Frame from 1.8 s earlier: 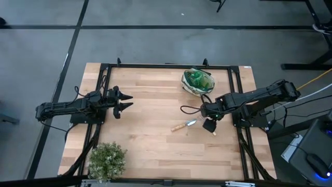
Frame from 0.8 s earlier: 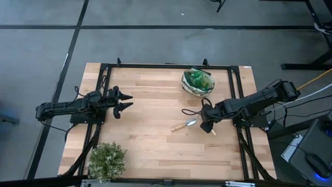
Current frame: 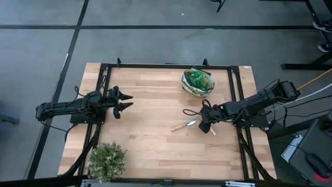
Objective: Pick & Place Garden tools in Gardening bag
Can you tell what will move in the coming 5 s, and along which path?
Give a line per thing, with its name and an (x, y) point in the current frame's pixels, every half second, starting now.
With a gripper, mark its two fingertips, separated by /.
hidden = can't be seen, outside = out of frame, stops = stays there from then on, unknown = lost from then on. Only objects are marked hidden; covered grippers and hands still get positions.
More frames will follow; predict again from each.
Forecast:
small hand rake with wooden handle: (207, 125) (206, 124) (206, 124) (203, 125) (197, 127) (191, 129) (187, 130) (183, 127) (181, 108) (180, 88) (195, 76)
robot's right gripper: (201, 124)/(206, 118) (202, 122)/(205, 117) (202, 120)/(204, 119) (201, 122)/(202, 121) (196, 125)/(196, 125) (188, 127)/(188, 127) (185, 128)/(185, 128) (181, 125)/(181, 125) (175, 108)/(175, 108) (176, 85)/(176, 85) (190, 75)/(190, 75)

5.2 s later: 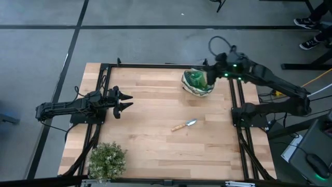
small hand rake with wooden handle: (203, 72) (210, 69) (208, 73) (207, 75) (206, 80) stops
robot's right gripper: (202, 69)/(202, 69) (209, 65)/(209, 65) (209, 70)/(209, 70) (207, 71)/(208, 70) (202, 75)/(205, 74) (194, 83)/(197, 79) (187, 96)/(190, 90) (180, 117)/(181, 110) (181, 129)/(181, 121) (180, 132)/(180, 124) (178, 134)/(177, 125)

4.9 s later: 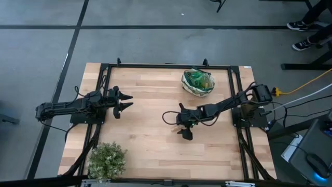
small trowel with wooden handle: (184, 125) (185, 127) (186, 128) (186, 128) (184, 126) (178, 122) (167, 111) (154, 98) (148, 81) (152, 59) (166, 48)
robot's right gripper: (178, 133)/(177, 125) (182, 134)/(180, 125) (181, 133)/(179, 125) (184, 132)/(182, 127) (182, 127)/(181, 125) (174, 125)/(174, 123) (164, 112)/(164, 110) (150, 96)/(150, 95) (144, 80)/(144, 78) (148, 57)/(148, 56) (163, 45)/(163, 43)

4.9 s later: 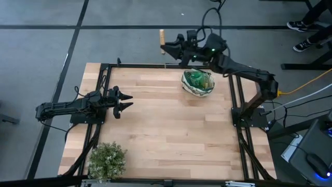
small trowel with wooden handle: (163, 48) (175, 48) (190, 51) (201, 57) (204, 69) (204, 74) (206, 74) (205, 75) (205, 77) hidden hidden
robot's right gripper: (160, 45)/(160, 44) (172, 45)/(172, 44) (189, 44)/(189, 42) (200, 54)/(201, 52) (201, 68)/(202, 66) (200, 73)/(202, 72) (203, 69)/(205, 68) (202, 70)/(204, 69) (201, 72)/(205, 70) (195, 77)/(200, 74) (189, 82)/(192, 80)

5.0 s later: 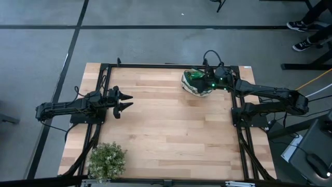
robot's right gripper: (189, 82)/(192, 80) (188, 83)/(192, 81) (185, 104)/(184, 97) (190, 126)/(187, 119) (202, 119)/(199, 111) (210, 110)/(209, 102) (213, 110)/(211, 102) (209, 108)/(209, 101) (210, 116)/(208, 108) stops

